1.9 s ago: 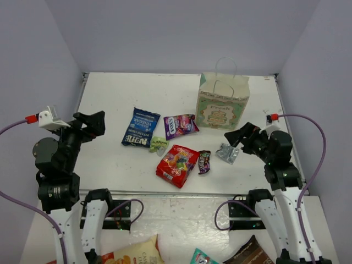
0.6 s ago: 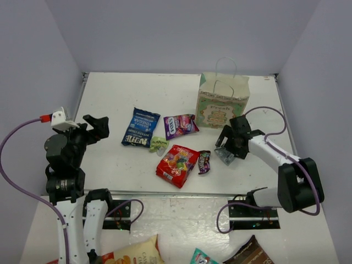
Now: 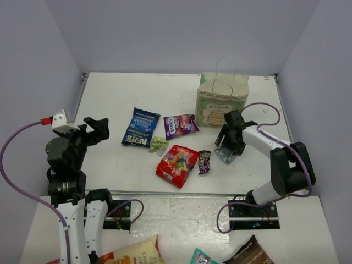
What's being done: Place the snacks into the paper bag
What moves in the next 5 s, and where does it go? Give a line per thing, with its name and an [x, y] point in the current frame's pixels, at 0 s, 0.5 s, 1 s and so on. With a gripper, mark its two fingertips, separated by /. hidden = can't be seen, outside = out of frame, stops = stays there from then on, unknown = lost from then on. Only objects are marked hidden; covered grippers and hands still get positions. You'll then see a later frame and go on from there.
small silver snack packet: [226, 154] [225, 156] [230, 156] [239, 113] [236, 99] [230, 95] hidden hidden hidden hidden hidden
robot's left gripper: [87, 124]/[106, 118] [85, 124]/[105, 119] [86, 124]/[106, 119] [86, 124]/[106, 119] [86, 124]/[105, 119] [86, 125]/[106, 119] [90, 124]/[110, 120] [105, 125]/[121, 120] [115, 127]/[129, 120] [124, 131]/[137, 125] [126, 129]/[133, 125]
robot's right gripper: [219, 147]/[232, 153] [220, 153]/[223, 155] [227, 153]/[227, 153] [238, 110]/[238, 110] [237, 77]/[237, 77] [236, 66]/[236, 66] [226, 66]/[237, 73] [234, 103]/[251, 113] [232, 128]/[248, 135] [231, 133]/[246, 139] [229, 136]/[244, 142]

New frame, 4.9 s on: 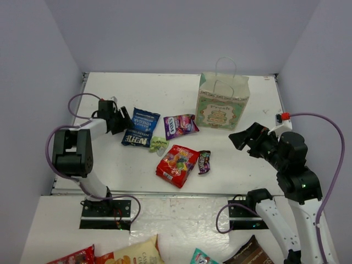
blue Kettle chips bag: [141, 128] [145, 121] [149, 114] [156, 99] [174, 70] [194, 53] [213, 52] [223, 57] [225, 67] [226, 84] [227, 101]
robot's left gripper: [124, 130]/[134, 125] [133, 127]/[135, 126] [142, 126]/[142, 126] [146, 93]/[146, 93] [166, 63]/[166, 63] [183, 45]/[183, 45] [205, 47]/[205, 47] [214, 49]/[214, 49] [217, 61]/[217, 61] [212, 59]/[221, 64] [192, 59]/[205, 68]
robot's right gripper: [231, 135]/[246, 141] [229, 137]/[243, 143] [228, 138]/[243, 144] [228, 139]/[243, 145] [228, 139]/[243, 145] [228, 141]/[243, 146] [229, 141]/[243, 147] [228, 142]/[243, 147] [228, 142]/[243, 148] [228, 144]/[243, 149] [228, 145]/[243, 150]

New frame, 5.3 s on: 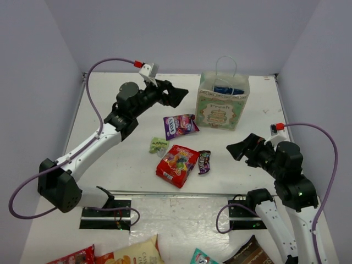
purple Fox's candy bag: [180, 126] [180, 126] [181, 126] [183, 126] [186, 129] [184, 135] [181, 129] [181, 107] [189, 74] [200, 58] [214, 64]
robot's left gripper: [172, 84]/[187, 90] [160, 111]/[175, 112] [160, 126]/[174, 125] [169, 121]/[180, 119] [177, 123]/[179, 123] [177, 128]/[177, 128] [176, 122]/[176, 122] [179, 100]/[179, 100] [183, 64]/[183, 64] [192, 44]/[192, 44] [209, 53]/[209, 53]
robot's right gripper: [228, 146]/[243, 151] [224, 152]/[238, 157] [224, 153]/[237, 158] [223, 153]/[237, 158] [222, 152]/[236, 158] [222, 152]/[236, 157] [220, 154]/[234, 160] stops

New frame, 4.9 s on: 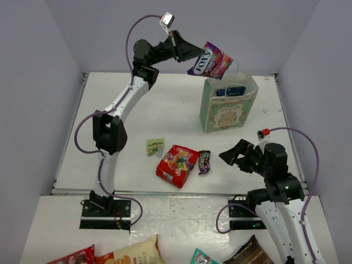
purple Fox's candy bag: [211, 62] [221, 71] hidden hidden hidden hidden hidden hidden hidden hidden hidden
green printed paper bag: [228, 102] [228, 102] [226, 101] [225, 101] [224, 101] [224, 101] [224, 101] [224, 101] [220, 103] [217, 105] [211, 110]
robot's left gripper: [205, 51]/[205, 51] [217, 60]/[217, 60] [218, 67]/[218, 66] [217, 65]/[217, 61] [198, 51]/[196, 46] [193, 51]/[193, 48] [192, 59]/[194, 57] [181, 67]/[188, 66] [176, 69]/[185, 68] [175, 67]/[184, 68] [173, 68]/[182, 69]
robot's right gripper: [220, 155]/[233, 160] [220, 155]/[233, 160] [220, 155]/[233, 160] [222, 139]/[235, 144] [229, 113]/[238, 120] [219, 90]/[230, 97] [210, 75]/[223, 81] [203, 77]/[212, 80] [204, 79]/[204, 80] [197, 85]/[197, 86] [187, 91]/[187, 91]

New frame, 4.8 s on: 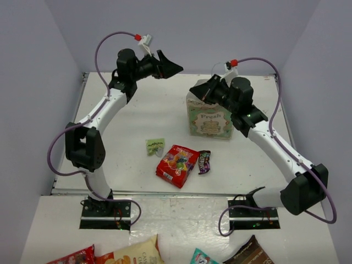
brown and purple M&M's packet: [204, 162] [204, 162] [204, 162] [204, 162] [204, 162] [204, 162] [202, 164] [203, 163] [216, 150] [230, 136] [239, 128]
green printed paper bag: [213, 108] [209, 112] stops
robot's left gripper: [173, 67]/[183, 68] [172, 68]/[181, 68] [171, 68]/[181, 69] [163, 80]/[175, 81] [152, 128]/[165, 128] [149, 149]/[164, 150] [148, 149]/[163, 149] [146, 147]/[162, 148] [141, 153]/[157, 152] [146, 151]/[159, 149] [152, 149]/[157, 148]
robot's right gripper: [191, 89]/[191, 89] [181, 95]/[182, 95] [189, 93]/[202, 99] [210, 107]/[222, 113] [209, 156]/[221, 162] [206, 164]/[219, 172] [202, 166]/[208, 169] [203, 171]/[203, 171] [217, 152]/[217, 152] [233, 141]/[233, 141] [241, 131]/[241, 131]

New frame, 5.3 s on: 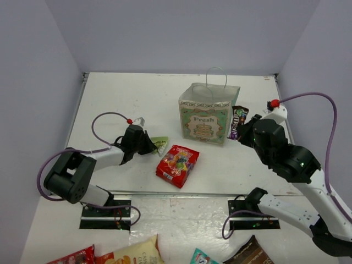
small green snack packet: [159, 145] [152, 138] [147, 117] [148, 88] [155, 71] [166, 64] [177, 63] [190, 66] [204, 73] hidden hidden
brown and purple M&M's packet: [238, 123] [240, 102] [227, 87] [222, 79] hidden hidden hidden hidden hidden hidden hidden
robot's left gripper: [155, 148]/[155, 148] [148, 148]/[148, 148] [143, 119]/[143, 119] [143, 89]/[143, 89] [151, 74]/[151, 74] [162, 68]/[162, 68] [173, 66]/[173, 66] [185, 69]/[185, 69] [200, 75]/[200, 75] [193, 71]/[206, 76] [169, 60]/[190, 66]
robot's right gripper: [239, 127]/[239, 127] [247, 107]/[247, 107] [229, 90]/[229, 90] [227, 78]/[227, 78] [212, 83]/[223, 82] [210, 82]/[230, 81] [224, 92]/[243, 96] [238, 110]/[254, 116] [238, 119]/[254, 124] [237, 120]/[254, 125] [231, 128]/[247, 132]

